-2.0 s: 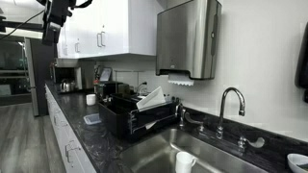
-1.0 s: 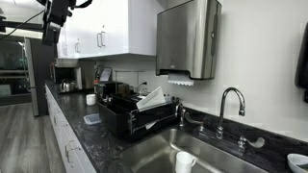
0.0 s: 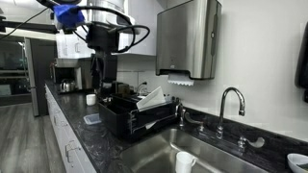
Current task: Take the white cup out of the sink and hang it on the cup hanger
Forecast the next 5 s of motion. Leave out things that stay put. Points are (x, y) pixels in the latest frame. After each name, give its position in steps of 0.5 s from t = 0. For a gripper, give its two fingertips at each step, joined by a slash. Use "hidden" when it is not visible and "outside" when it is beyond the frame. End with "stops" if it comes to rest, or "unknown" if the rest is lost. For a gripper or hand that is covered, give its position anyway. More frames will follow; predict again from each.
gripper: (106, 96)/(96, 89) (119, 118)/(104, 108) (121, 117)/(105, 107) (150, 124)/(128, 116) (164, 129)/(140, 123) (165, 129)/(140, 123) (171, 123)/(148, 120) (175, 131)/(154, 131) (174, 135)/(154, 136) (175, 137)/(154, 137) (176, 149)/(156, 151)

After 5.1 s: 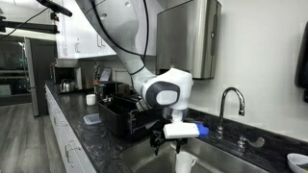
white cup: (185, 164) (185, 164) (185, 164) (185, 164) (185, 164) (185, 164) (186, 164) (189, 161) (191, 154) (181, 146) (170, 142)
gripper: (176, 151)/(157, 154) (180, 152)/(163, 157) (183, 154)/(167, 159) (185, 157)/(171, 163) (186, 158)/(171, 164) (186, 160)/(172, 166) (184, 164)/(176, 167) (182, 164)/(181, 164) (185, 154)/(184, 154) (176, 146)/(175, 146) (166, 146)/(166, 146)

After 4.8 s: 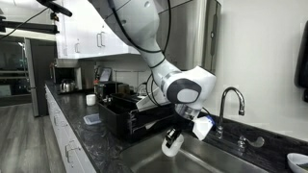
white cup: (173, 145) (166, 139) (160, 137) (156, 137) (157, 136) (160, 135) (159, 132) (154, 120) (148, 103) (149, 105) (148, 103)
gripper: (169, 146)/(169, 147) (163, 142)/(162, 143) (159, 141)/(158, 142) (155, 141)/(155, 142) (154, 141)/(154, 142) (159, 139)/(158, 140) (157, 137)/(157, 138) (153, 126)/(153, 126) (147, 107)/(147, 108) (148, 111)/(147, 112) (146, 107)/(145, 108)

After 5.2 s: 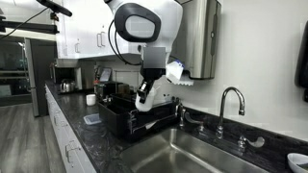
white cup: (146, 99) (140, 90) (140, 86) (136, 82) (132, 78) (129, 76) (123, 78) (119, 79) (117, 79) stops
gripper: (143, 102)/(143, 102) (138, 92)/(138, 93) (138, 88)/(137, 89) (133, 83)/(132, 84) (130, 76)/(130, 76) (130, 80)/(130, 80) (125, 83)/(125, 84) (119, 83)/(119, 83) (118, 84)/(118, 85) stops

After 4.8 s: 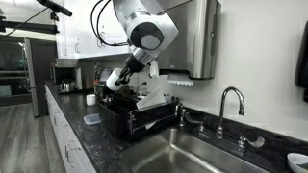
white cup: (116, 80) (113, 78) (113, 77) (114, 76) (109, 74) (108, 74) (107, 74) (110, 76) (113, 75) (113, 75) (115, 77)
gripper: (117, 84)/(117, 85) (115, 83)/(115, 83) (116, 81)/(116, 81) (117, 79)/(117, 80) (113, 77)/(114, 78) (110, 74)/(110, 75) (110, 77)/(111, 78) (114, 80)/(114, 81) (117, 78)/(117, 79) (117, 79)/(117, 79) (119, 80)/(119, 81)

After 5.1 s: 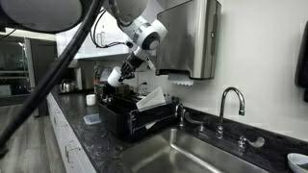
gripper: (120, 81)/(120, 81) (122, 80)/(122, 81) (123, 81)/(123, 82) (123, 77)/(125, 83) (123, 73)/(128, 83) (124, 72)/(128, 82) (123, 64)/(127, 73) (131, 58)/(131, 65) (131, 56)/(126, 60) (131, 58)/(120, 60) (144, 66)/(129, 69)

